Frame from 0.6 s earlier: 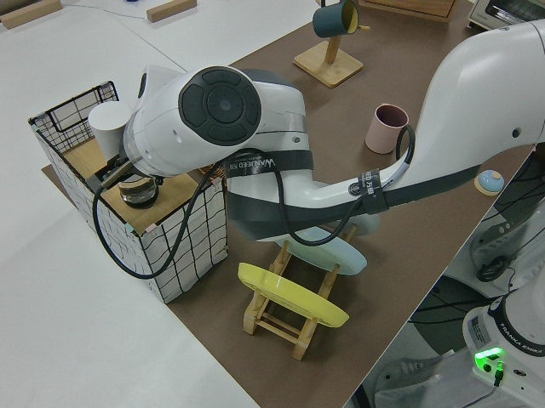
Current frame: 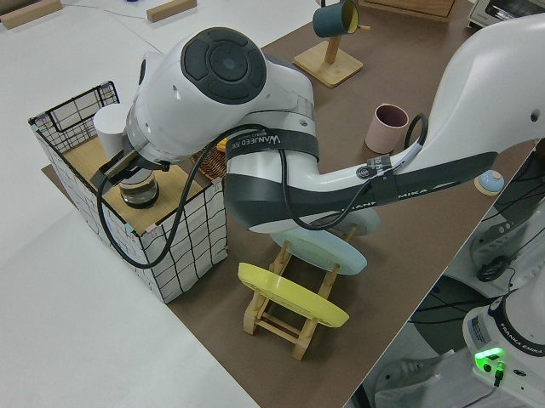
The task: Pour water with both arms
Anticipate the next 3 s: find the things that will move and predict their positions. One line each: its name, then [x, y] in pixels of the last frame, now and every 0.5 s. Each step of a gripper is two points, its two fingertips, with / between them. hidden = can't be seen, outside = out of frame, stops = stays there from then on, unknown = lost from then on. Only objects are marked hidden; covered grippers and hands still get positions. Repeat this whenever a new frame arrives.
robot's left gripper: [150, 149]/[107, 181] [168, 146]/[124, 179] [198, 143]/[152, 176] [245, 110]/[205, 141] [293, 77]/[259, 106] [335, 50]/[307, 72] [355, 44]/[327, 63]

